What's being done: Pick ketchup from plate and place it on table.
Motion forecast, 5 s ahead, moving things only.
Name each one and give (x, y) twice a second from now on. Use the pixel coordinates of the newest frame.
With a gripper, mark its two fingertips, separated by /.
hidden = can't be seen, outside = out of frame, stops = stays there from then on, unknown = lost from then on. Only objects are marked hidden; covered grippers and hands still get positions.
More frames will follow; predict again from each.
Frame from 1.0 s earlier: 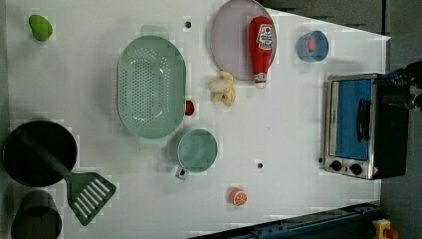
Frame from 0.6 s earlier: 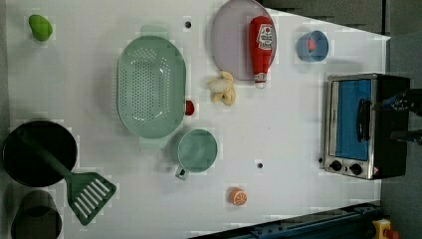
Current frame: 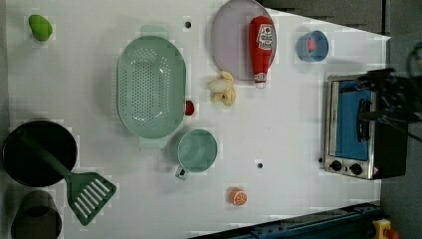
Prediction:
red plush ketchup bottle: (262, 49) (262, 49) (262, 49) (262, 49) (262, 49) (263, 46) (265, 43) (282, 50) (341, 65) (347, 91) (299, 120)
black robot gripper: (340, 90)/(359, 117) (308, 85)/(328, 106) (285, 68)/(306, 83) (264, 64)/(284, 73) (260, 50)/(282, 56) (251, 48)/(267, 53) (252, 46)/(267, 50) (269, 52)/(283, 55) (326, 66)/(340, 70) (331, 90)/(345, 94) (287, 120)/(300, 125)

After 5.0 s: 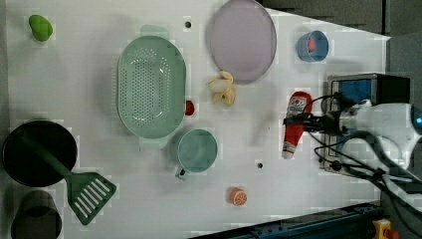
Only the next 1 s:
red plush ketchup bottle: (295, 123) (282, 126) (268, 127)
black robot gripper: (284, 122)/(297, 127) (271, 125)/(285, 130) (282, 108)/(301, 118)

